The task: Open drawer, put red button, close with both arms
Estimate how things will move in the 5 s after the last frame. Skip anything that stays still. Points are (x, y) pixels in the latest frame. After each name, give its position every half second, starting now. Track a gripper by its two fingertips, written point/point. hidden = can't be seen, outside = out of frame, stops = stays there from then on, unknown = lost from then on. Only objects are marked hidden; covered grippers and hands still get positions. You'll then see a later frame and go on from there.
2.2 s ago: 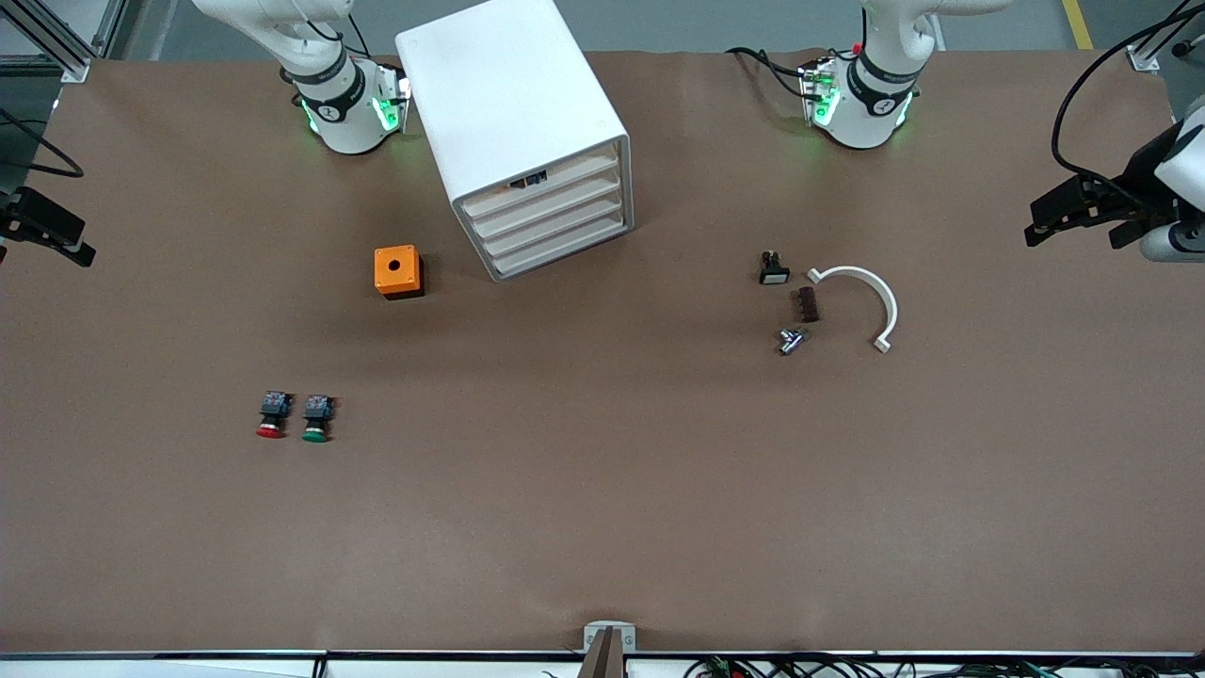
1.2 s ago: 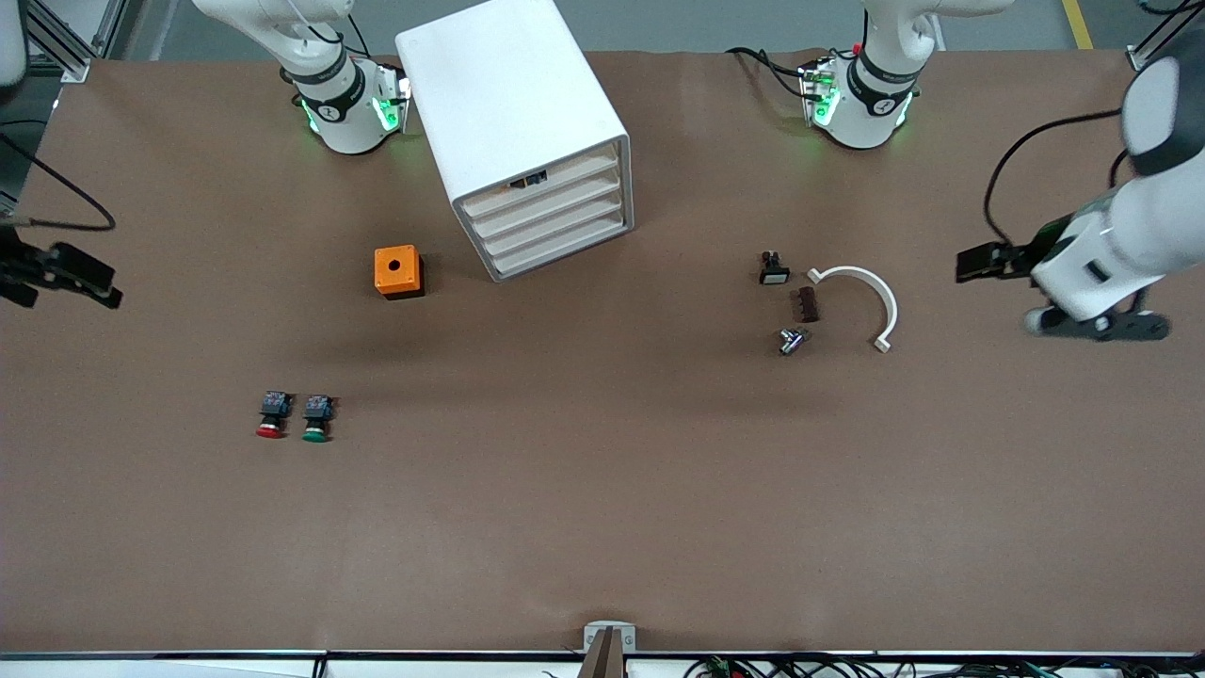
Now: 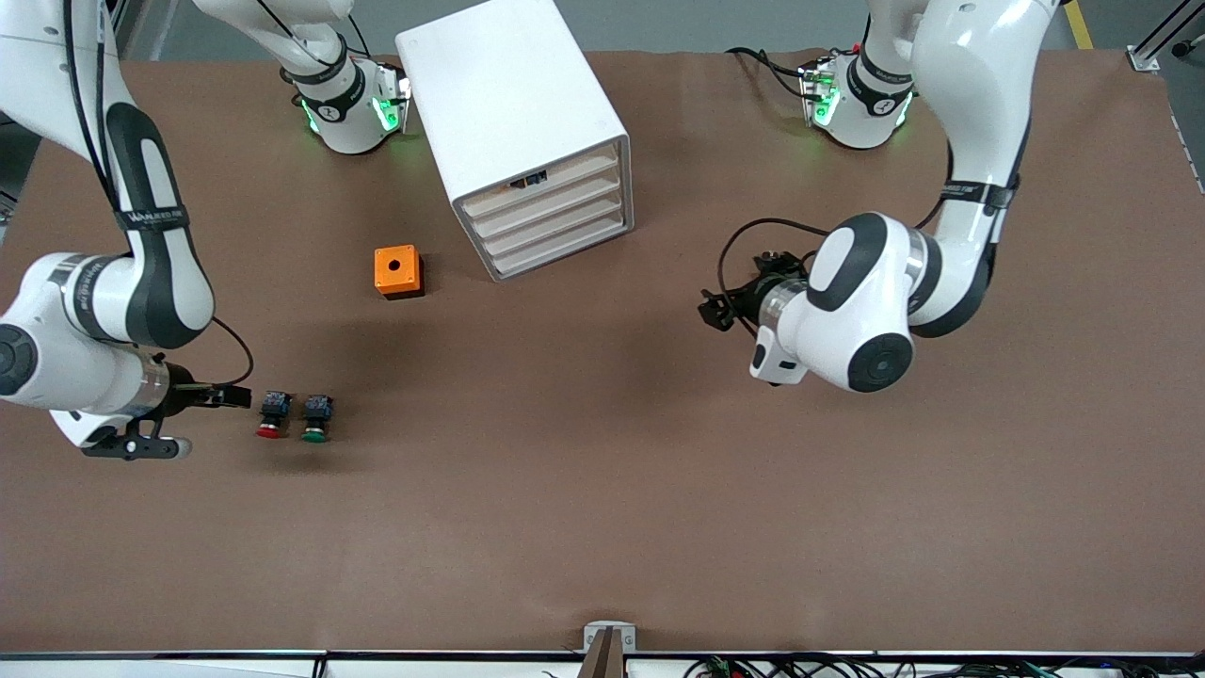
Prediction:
red push button: (273, 414) (273, 414) (268, 411) (260, 407) (253, 403) (260, 394) (273, 384) (304, 336) (345, 309) (406, 293) (484, 275)
white cabinet drawer: (527, 168) (527, 168) (527, 168) (527, 168) (527, 168) (527, 168) (527, 168) (537, 187) (552, 218) (557, 227) (557, 228)
robot's left gripper: (703, 293)/(750, 261) (651, 289)/(676, 240) (627, 273)/(637, 231) (601, 240)/(608, 204) (586, 213)/(591, 184) (580, 191)/(581, 176) (579, 186)/(581, 178) (591, 208)/(592, 201) (608, 237)/(609, 231) (614, 252)/(616, 237) (614, 286)/(627, 246)
robot's right gripper: (191, 400)/(246, 402) (231, 406)/(280, 409) (247, 405)/(285, 406) (258, 405)/(279, 405) (248, 397)/(268, 399) (255, 384)/(277, 389) (273, 365)/(295, 374) (298, 322)/(319, 335) (339, 295)/(360, 311) (412, 271)/(433, 290) (502, 243)/(519, 264)

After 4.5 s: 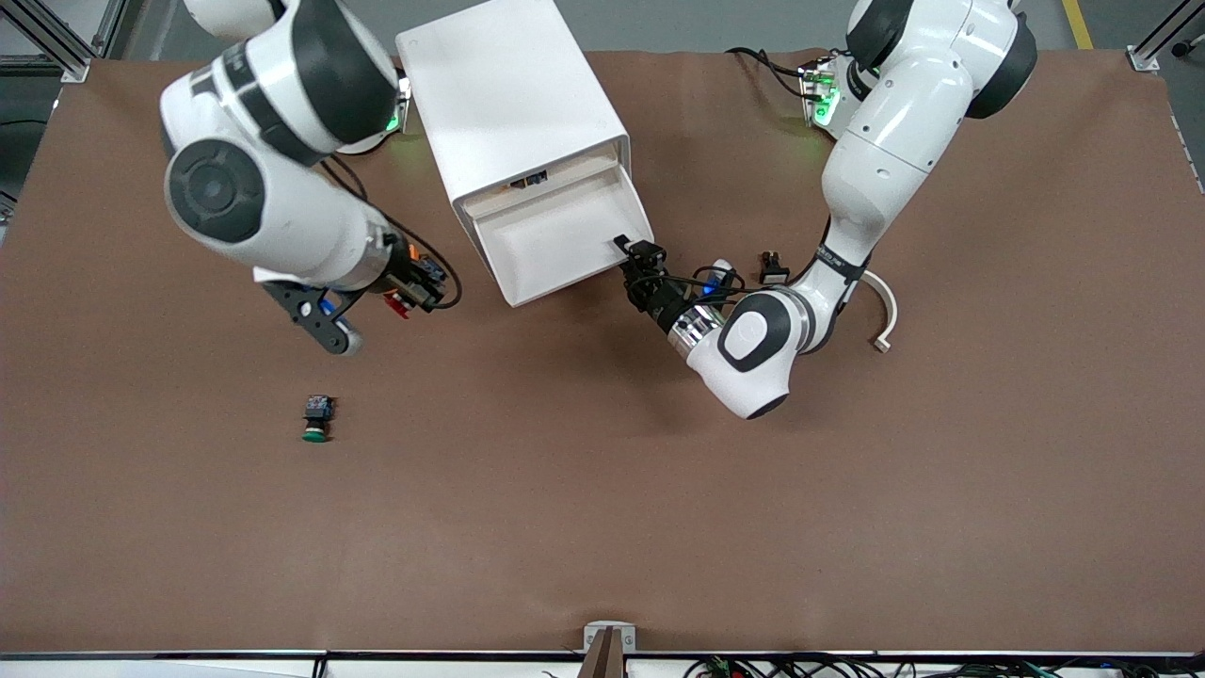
red push button: (410, 292) (489, 274) (555, 259) (562, 255) (563, 258) (563, 260) (563, 260) (563, 260) (560, 253) (549, 232) (538, 211)
white cabinet drawer: (557, 228) (557, 228) (557, 228) (557, 228) (557, 228) (557, 228) (557, 228) (557, 228) (554, 221) (543, 200) (532, 177)
robot's left gripper: (614, 252)/(616, 237) (615, 290)/(629, 247) (642, 309)/(678, 267) (647, 342)/(687, 304) (633, 347)/(679, 316) (617, 339)/(668, 313) (603, 349)/(655, 323) (588, 329)/(639, 306) (569, 301)/(619, 284) (545, 270)/(593, 252) (531, 248)/(577, 227)
robot's right gripper: (417, 269)/(438, 288) (507, 242)/(523, 263) (561, 244)/(574, 263) (567, 244)/(578, 262) (567, 244)/(577, 264) (534, 226)/(559, 272) (417, 264)/(458, 308) (263, 305)/(319, 333) (154, 299)/(217, 312) (72, 281)/(145, 284) (57, 256)/(134, 257)

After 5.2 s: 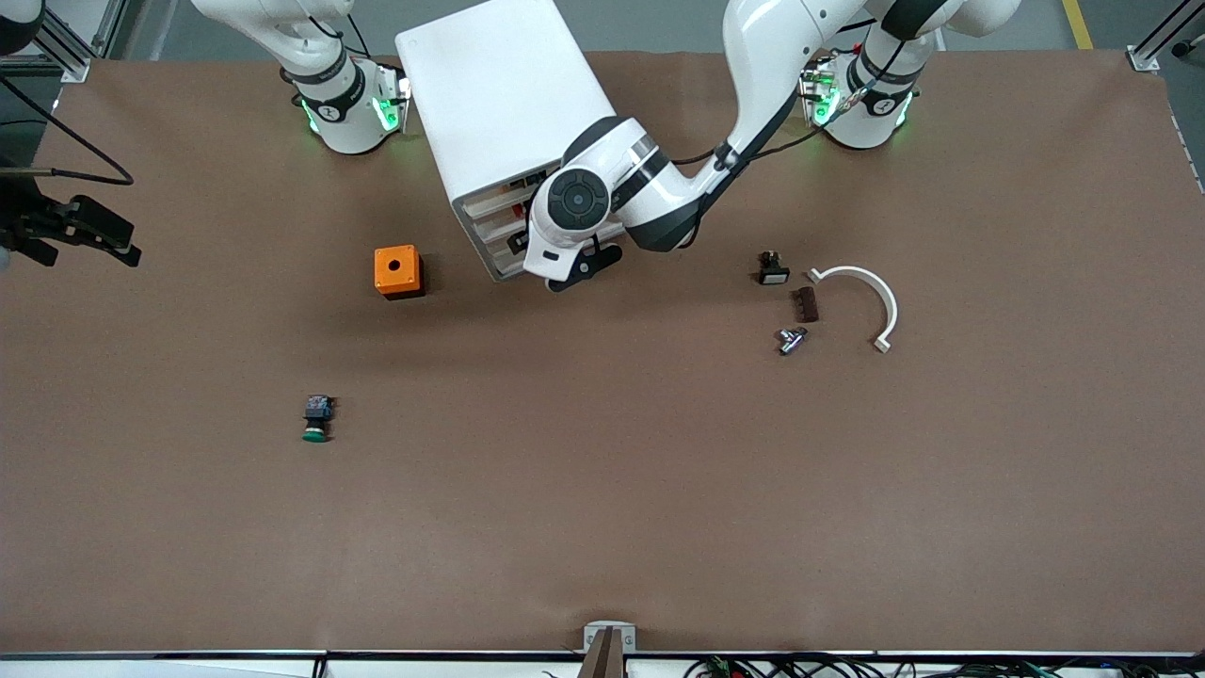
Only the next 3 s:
robot's left gripper: (525, 240)/(569, 217) (524, 240)/(568, 217) (555, 285)/(600, 256) (697, 312)/(751, 283) (847, 307)/(911, 290) (968, 289)/(1037, 282) (1008, 288)/(1076, 285)

